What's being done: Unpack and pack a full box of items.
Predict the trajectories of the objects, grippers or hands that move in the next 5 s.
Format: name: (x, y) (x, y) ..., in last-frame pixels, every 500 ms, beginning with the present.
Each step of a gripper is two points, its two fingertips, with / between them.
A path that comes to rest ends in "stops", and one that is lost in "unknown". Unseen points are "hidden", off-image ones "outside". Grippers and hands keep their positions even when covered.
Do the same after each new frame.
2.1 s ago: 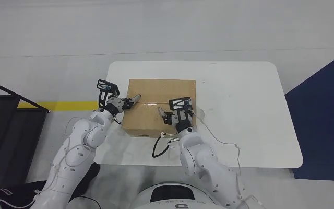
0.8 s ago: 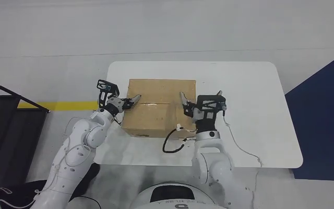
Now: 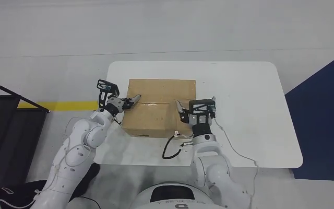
clear packing tape strip: (178, 118) (179, 118) (180, 118) (180, 118) (180, 118) (178, 117) (175, 115) (172, 113) (170, 111) (168, 109) (164, 106)
robot's left gripper: (117, 87)/(141, 96) (117, 87)/(141, 96) (117, 87)/(141, 96) (117, 87)/(141, 96) (117, 87)/(141, 96) (117, 87)/(141, 96) (117, 87)/(141, 96) (117, 87)/(141, 96) (117, 87)/(141, 96) (117, 87)/(141, 96) (98, 85)/(123, 89)
robot's right gripper: (173, 101)/(210, 97) (176, 95)/(195, 93) (179, 103)/(195, 93) (178, 102)/(190, 98) (171, 97)/(183, 100) (161, 99)/(174, 102) (152, 101)/(163, 104) (155, 97)/(165, 102) (153, 90)/(161, 101) (139, 94)/(151, 103) (134, 91)/(146, 101)

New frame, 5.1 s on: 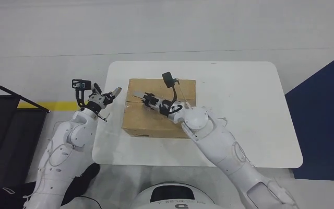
clear packing tape strip: (164, 106) (160, 103) (159, 103) (159, 102) (159, 102) (159, 102) (159, 102) (159, 102) (155, 101) stops
robot's left gripper: (97, 85)/(121, 89) (90, 88)/(114, 88) (89, 90)/(112, 90) (100, 91)/(115, 93) (110, 93)/(113, 92) (116, 94)/(116, 92) (123, 95)/(123, 93) (124, 96)/(124, 96) (117, 95)/(117, 95) (120, 94)/(120, 94) (122, 95)/(122, 95)
robot's right gripper: (131, 91)/(144, 101) (116, 93)/(133, 102) (107, 90)/(124, 98) (113, 86)/(128, 95) (116, 84)/(129, 93) (118, 85)/(131, 93) stops

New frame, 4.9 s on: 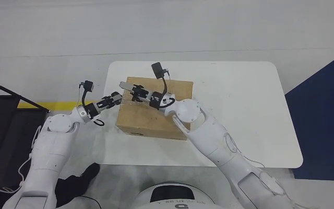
robot's left gripper: (122, 95)/(122, 95) (123, 95)/(123, 95) (123, 96)/(124, 94) (123, 96)/(124, 95) (124, 97)/(125, 95) (123, 97)/(125, 95) (120, 99)/(123, 95) (109, 98)/(114, 93) (100, 96)/(106, 91) stops
robot's right gripper: (119, 83)/(132, 92) (109, 90)/(126, 99) (108, 86)/(127, 96) (119, 84)/(137, 96) (139, 82)/(156, 96) (151, 85)/(168, 100) (170, 86)/(183, 102) (178, 85)/(189, 102) (186, 82)/(195, 100) (185, 84)/(192, 99) (129, 87)/(146, 93)

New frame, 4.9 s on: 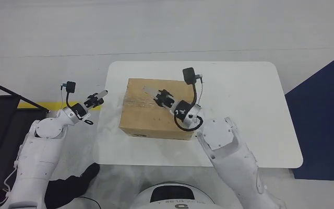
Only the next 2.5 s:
robot's right gripper: (143, 87)/(158, 93) (102, 91)/(124, 100) (102, 88)/(126, 99) (97, 86)/(118, 94) (192, 83)/(185, 85) (217, 84)/(205, 87)

